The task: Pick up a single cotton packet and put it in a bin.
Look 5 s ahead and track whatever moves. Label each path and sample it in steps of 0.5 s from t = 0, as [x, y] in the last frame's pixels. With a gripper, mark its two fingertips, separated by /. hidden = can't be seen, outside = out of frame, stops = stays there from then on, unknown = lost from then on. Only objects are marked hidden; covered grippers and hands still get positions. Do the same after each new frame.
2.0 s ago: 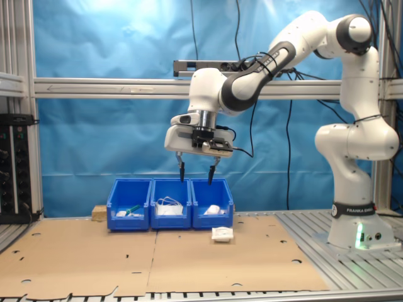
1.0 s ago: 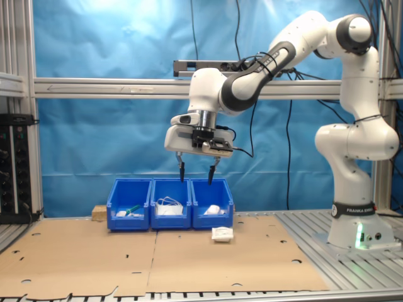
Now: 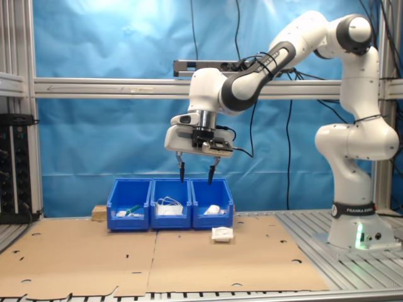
gripper: [182, 182]/[209, 185] [182, 182]/[209, 185] [182, 182]/[209, 185] [183, 182]/[209, 185] [188, 189]/[214, 190] [197, 196]/[221, 195] [205, 199]/[227, 197] [214, 211]/[236, 207] [214, 214]/[235, 210] [211, 218]/[232, 212] [208, 224]/[230, 218]

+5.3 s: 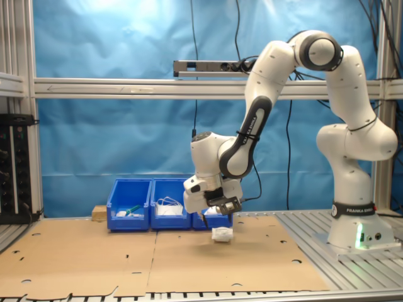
gripper: [208, 229]/[229, 222] [206, 233]/[228, 227] [207, 237]/[228, 231] [207, 239]/[229, 234] stops

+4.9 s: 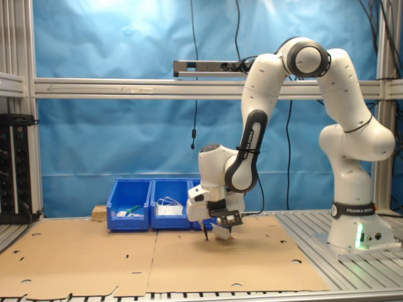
white cotton packet: [222, 232] [222, 232] [220, 232] [216, 232] [215, 232] [216, 231] [215, 227] [211, 215] [209, 203] [208, 191] [207, 179]
brown cardboard sheet: [229, 256] [229, 256] [229, 256] [234, 256] stops
gripper: [207, 239]/[229, 235] [207, 239]/[229, 235] [207, 239]/[229, 235] [210, 239]/[221, 237] [214, 239]/[216, 238] [214, 239]/[216, 238] [213, 235]/[216, 234] [208, 222]/[211, 222] [207, 210]/[210, 210] [206, 199]/[209, 199] [204, 185]/[207, 185]

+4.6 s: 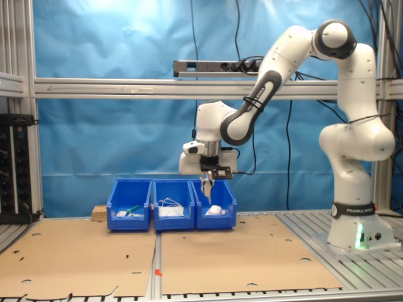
white cotton packet: [207, 189] [207, 176] [213, 172] [215, 170] [216, 170] [216, 192] [210, 213] stops
gripper: [205, 197]/[208, 196] [205, 183]/[208, 183] [212, 178]/[215, 178] [214, 176]/[217, 176] [214, 176]/[217, 176] [214, 176]/[217, 176] [209, 177]/[222, 175] [206, 178]/[225, 174] stops

